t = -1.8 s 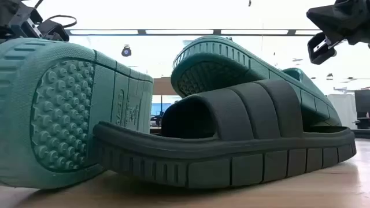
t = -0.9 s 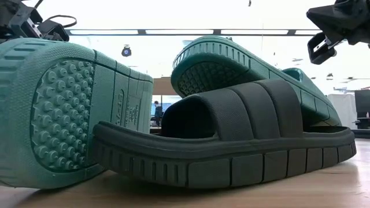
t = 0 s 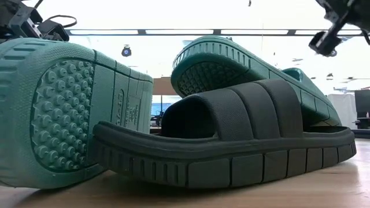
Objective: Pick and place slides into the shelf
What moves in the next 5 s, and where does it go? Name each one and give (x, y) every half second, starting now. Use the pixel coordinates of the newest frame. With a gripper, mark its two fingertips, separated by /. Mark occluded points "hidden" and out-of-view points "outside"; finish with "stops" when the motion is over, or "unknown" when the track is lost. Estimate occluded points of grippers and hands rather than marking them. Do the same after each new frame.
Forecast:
green slide sandal: (256, 81) (256, 81) (256, 81) (256, 81) (256, 81) (256, 81) (256, 81) (263, 84) (269, 75) (229, 40) (187, 14)
robot's left gripper: (92, 65)/(92, 65) (92, 65)/(92, 65) (95, 25)/(95, 25) outside outside outside outside outside outside outside outside
robot's right gripper: outside outside outside (255, 22)/(263, 26) (240, 47)/(260, 49) (265, 69)/(282, 68) (280, 77)/(291, 75) (292, 100)/(300, 93) (298, 102)/(298, 102) outside (197, 20)/(197, 20)

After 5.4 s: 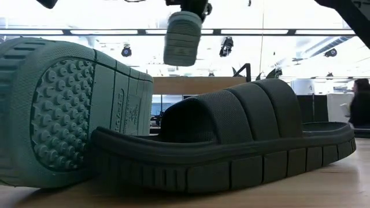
green slide sandal: (183, 39) (183, 59) (193, 65) (196, 68) (197, 68) (196, 68) (195, 68) (194, 68) (197, 68) stops
robot's left gripper: outside outside outside outside outside outside (76, 1)/(76, 1) (76, 0)/(76, 0) (76, 2)/(76, 2) outside (67, 8)/(67, 8)
robot's right gripper: (184, 43)/(184, 43) (188, 60)/(188, 60) (195, 64)/(195, 64) (196, 69)/(199, 65) (196, 69)/(199, 65) (198, 39)/(203, 39) (196, 51)/(200, 53) (187, 59)/(188, 59) (200, 65)/(201, 66) (192, 37)/(193, 37) outside/(232, 6)

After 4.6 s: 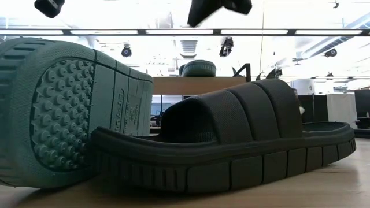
pink slide sandal: hidden hidden hidden hidden hidden hidden hidden hidden hidden (357, 92) (315, 44)
robot's left gripper: outside (66, 11)/(66, 11) (61, 13)/(61, 13) (58, 9)/(58, 9) (71, 11)/(71, 11) (80, 21)/(80, 21) (89, 32)/(89, 32) (96, 45)/(96, 45) (107, 35)/(107, 35) (108, 37)/(108, 37) (112, 28)/(112, 28)
robot's right gripper: (189, 24)/(190, 25) (269, 1)/(285, 11) outside outside outside outside outside outside outside outside (285, 62)/(284, 62)

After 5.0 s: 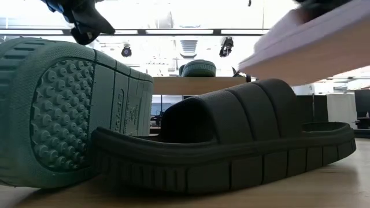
pink slide sandal: (315, 44) (234, 69) (224, 99) (225, 110) hidden hidden hidden hidden hidden hidden hidden
robot's left gripper: (112, 28)/(112, 28) (99, 24)/(99, 24) (87, 28)/(87, 28) (84, 24)/(84, 24) (86, 26)/(86, 26) (86, 26)/(86, 26) (86, 26)/(86, 26) (84, 24)/(84, 24) (76, 27)/(76, 27) (75, 26)/(75, 26) outside
robot's right gripper: (285, 62)/(284, 62) (215, 92)/(215, 92) (223, 107)/(223, 107) (224, 112)/(224, 112) (228, 119)/(229, 113) (238, 123)/(238, 114) (264, 67)/(270, 73) (274, 93)/(274, 93) (259, 124)/(260, 124) (245, 104)/(246, 104) (213, 32)/(227, 49)

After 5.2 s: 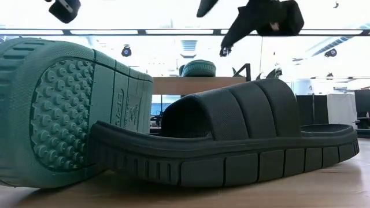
robot's left gripper: outside outside (42, 36)/(42, 36) (72, 76)/(72, 76) (82, 79)/(69, 85) (97, 100)/(89, 112) (103, 108)/(103, 109) (92, 107)/(92, 107) (88, 107)/(86, 114) (72, 68)/(66, 69) outside
robot's right gripper: (203, 15)/(225, 42) outside/(217, 27) (217, 7)/(237, 33) outside/(250, 7) outside outside/(295, 11) (293, 2)/(298, 14) (294, 9)/(299, 19) (298, 12)/(303, 22) (299, 10)/(304, 21) outside/(276, 6)

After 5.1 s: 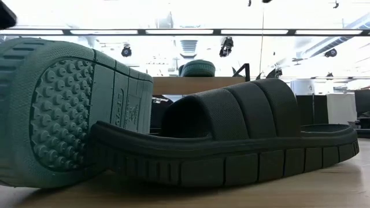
green slide sandal: (75, 113) (75, 113) (75, 112) (78, 109) (87, 96) (108, 84) (130, 72) (147, 63) (149, 65) stops
robot's left gripper: outside (16, 46)/outside (63, 66)/(56, 58) (110, 93)/(117, 94) (132, 49)/(132, 49) (144, 8)/(144, 8) (141, 50)/(141, 50) (156, 61)/(156, 61) (158, 61)/(159, 64) (156, 46)/(157, 47) (124, 3)/outside
robot's right gripper: outside outside outside outside outside outside outside outside outside outside (255, 9)/(255, 10)

